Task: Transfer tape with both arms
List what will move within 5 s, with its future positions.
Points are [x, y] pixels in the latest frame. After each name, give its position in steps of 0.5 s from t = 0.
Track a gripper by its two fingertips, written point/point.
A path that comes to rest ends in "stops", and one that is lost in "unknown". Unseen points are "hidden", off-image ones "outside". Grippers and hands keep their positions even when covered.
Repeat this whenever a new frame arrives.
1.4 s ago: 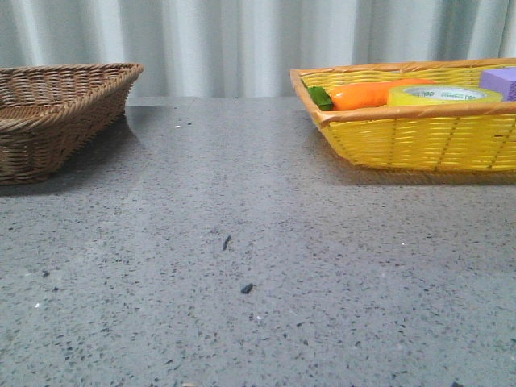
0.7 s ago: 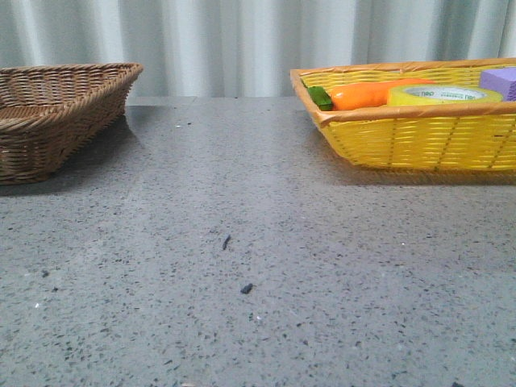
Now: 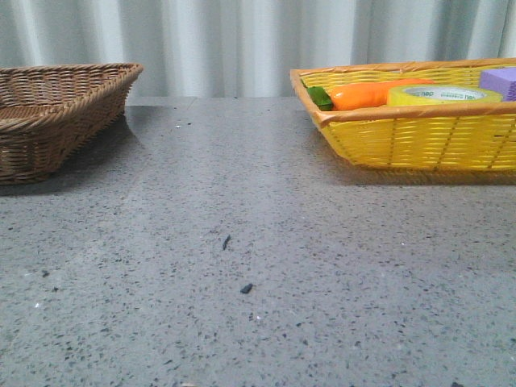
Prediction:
yellow tape roll: [444, 117] [444, 117] [444, 117] [444, 117] [444, 117] [444, 117] [459, 112] hidden [220, 112] [221, 133] [250, 133]
right gripper: outside outside outside outside outside [388, 65]/[441, 72] [399, 102]/[431, 101] outside [175, 108]/[198, 101] [164, 23]/[207, 27] outside

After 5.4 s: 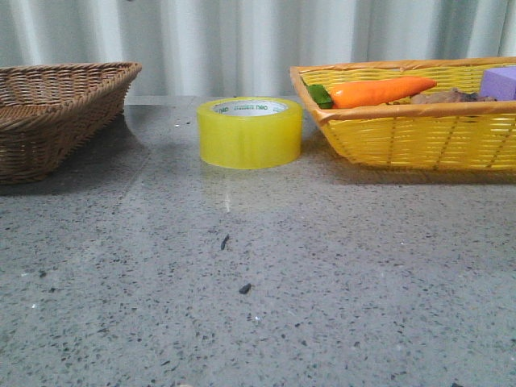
yellow tape roll: [250, 133] [250, 133] [248, 126] [206, 81] [58, 19] [17, 97] [14, 115] stops
left gripper: outside outside [195, 118]/[234, 110] [198, 90]/[223, 87] outside outside outside outside outside outside outside

